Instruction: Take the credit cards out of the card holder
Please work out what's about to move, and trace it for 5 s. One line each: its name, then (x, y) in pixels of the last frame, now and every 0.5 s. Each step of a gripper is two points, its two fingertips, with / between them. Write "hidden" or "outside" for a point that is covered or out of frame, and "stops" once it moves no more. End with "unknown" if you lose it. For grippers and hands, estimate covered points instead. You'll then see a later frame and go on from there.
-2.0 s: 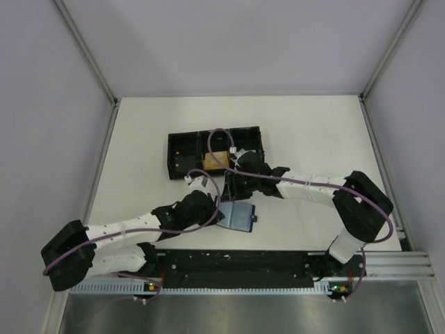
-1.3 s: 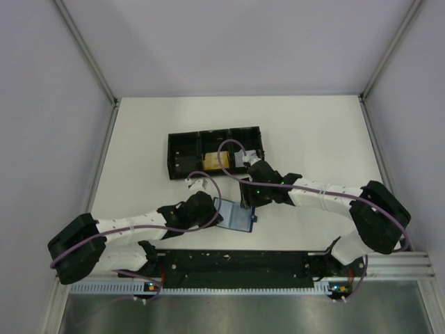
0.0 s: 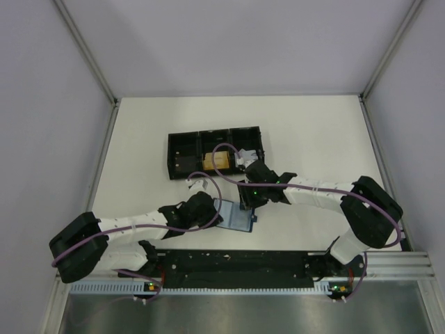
robot's left gripper: (222, 219)/(222, 219) (223, 218)/(223, 218) (223, 218)/(223, 218) (217, 210)/(218, 210) (216, 220)/(216, 220) (214, 225)/(214, 225) stops
robot's right gripper: (241, 208)/(248, 205) (235, 210)/(240, 208) (228, 210)/(232, 209) (215, 211)/(220, 209) (213, 210)/(219, 208) (227, 202)/(236, 199) (233, 207)/(243, 203) (234, 209)/(241, 207) (234, 210)/(240, 207) (234, 209)/(240, 207) (229, 208)/(232, 207)

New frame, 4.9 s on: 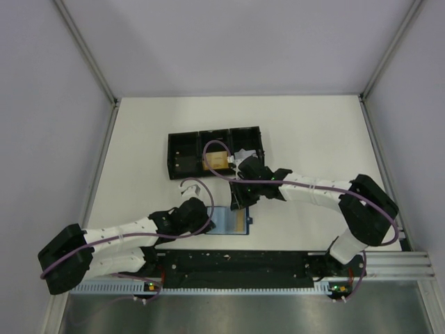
robot's left gripper: (214, 225)/(214, 225) (214, 225)/(214, 225) (214, 225)/(214, 225) (214, 222)/(216, 222) (214, 225)/(214, 225) (213, 225)/(213, 225) (207, 222)/(210, 220) (207, 222)/(213, 217) (210, 220)/(217, 215) stops
robot's right gripper: (232, 209)/(235, 207) (226, 208)/(229, 207) (225, 208)/(226, 208) (220, 210)/(220, 210) (218, 211)/(219, 211) (217, 215)/(218, 215) (219, 215)/(220, 215) (220, 217)/(221, 216) (218, 217)/(220, 217) (218, 220)/(225, 217) (219, 220)/(229, 216)

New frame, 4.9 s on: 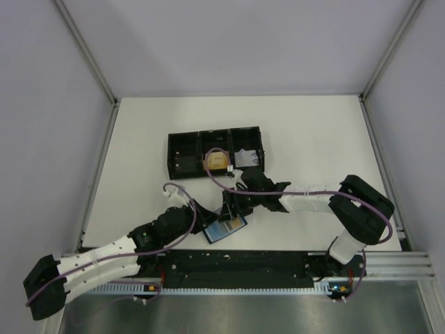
blue card holder: (223, 224) (223, 224) (223, 224) (222, 225) (222, 225) (226, 224) (228, 224) (228, 220) (227, 216) stops
white credit card: hidden hidden hidden (214, 229) (214, 229) (217, 228) (219, 228) (219, 222) (219, 216) stops
robot's left gripper: (213, 218)/(219, 215) (214, 218)/(220, 214) (216, 216)/(219, 213) (208, 216)/(212, 211) (200, 219)/(208, 214) (205, 225)/(206, 224) (206, 224)/(207, 224) (209, 216)/(209, 216) (205, 208)/(205, 208) (211, 207)/(217, 205) (214, 209)/(214, 209)
robot's right gripper: (218, 221)/(229, 217) (219, 220)/(231, 216) (219, 219)/(230, 214) (216, 223)/(226, 218) (219, 222)/(226, 218) (218, 224)/(225, 222) (222, 223)/(224, 222) (227, 220)/(227, 220) (229, 213)/(229, 213) stops

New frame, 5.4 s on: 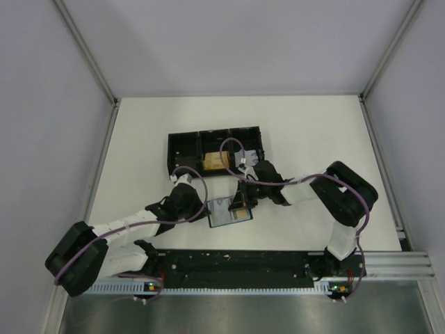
white credit card: (222, 212) (222, 212) (223, 211) (224, 210) (227, 208) (233, 206) (235, 205) (238, 203) (241, 189) (241, 178) (240, 175)
robot's left gripper: (209, 212)/(209, 212) (211, 209)/(211, 209) (213, 209)/(213, 209) (214, 207)/(214, 207) (215, 207)/(215, 207) (214, 207)/(214, 207) (214, 208)/(214, 208) (209, 208)/(213, 206) (208, 189)/(221, 188) (229, 186)/(237, 190) (238, 188)/(238, 188)
robot's right gripper: (229, 209)/(229, 209) (229, 209)/(229, 209) (229, 209)/(229, 209) (228, 207)/(229, 207) (230, 206)/(230, 206) (239, 200)/(239, 200) (237, 201)/(238, 201) (240, 198)/(240, 198) (248, 186)/(248, 186) (246, 176)/(246, 176) (245, 174)/(245, 174)

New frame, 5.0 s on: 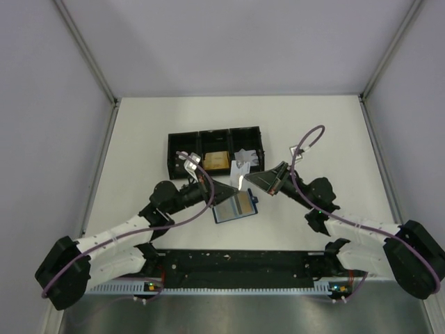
white credit card: (240, 175) (231, 175) (233, 191) (231, 193) (246, 165) (249, 158) stops
robot's left gripper: (238, 188)/(238, 188) (224, 185)/(224, 185) (221, 202)/(221, 202) (220, 203)/(221, 204) (174, 164)/(197, 174) (158, 162)/(184, 168) (158, 163)/(184, 168) (162, 165)/(187, 170) (144, 170)/(170, 171) (138, 171)/(165, 170) (142, 171)/(169, 171)
robot's right gripper: (245, 175)/(245, 175) (246, 184)/(253, 174) (244, 195)/(246, 176) (238, 193)/(238, 193) (254, 162)/(254, 162) (251, 148)/(251, 148) (244, 155)/(250, 156) (246, 144)/(263, 143) (223, 208)/(237, 195) (218, 217)/(229, 205) (222, 215)/(228, 208)

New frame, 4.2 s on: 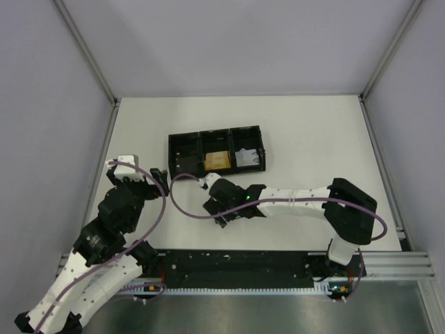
robot's left gripper: (138, 171)/(165, 170) (139, 171)/(166, 170) (148, 172)/(174, 173) (178, 188)/(198, 187) (189, 188)/(206, 184) (182, 172)/(199, 172) (166, 174)/(182, 171) (194, 200)/(205, 198) (212, 204)/(213, 204) (213, 208)/(213, 208) (213, 208)/(213, 208)
robot's right gripper: (218, 218)/(230, 205) (220, 217)/(230, 206) (224, 212)/(226, 210) (226, 209)/(226, 209) (230, 212)/(237, 205) (229, 206)/(243, 195) (230, 201)/(246, 192) (226, 197)/(243, 188) (223, 202)/(240, 192) (219, 204)/(235, 191) (222, 201)/(235, 192)

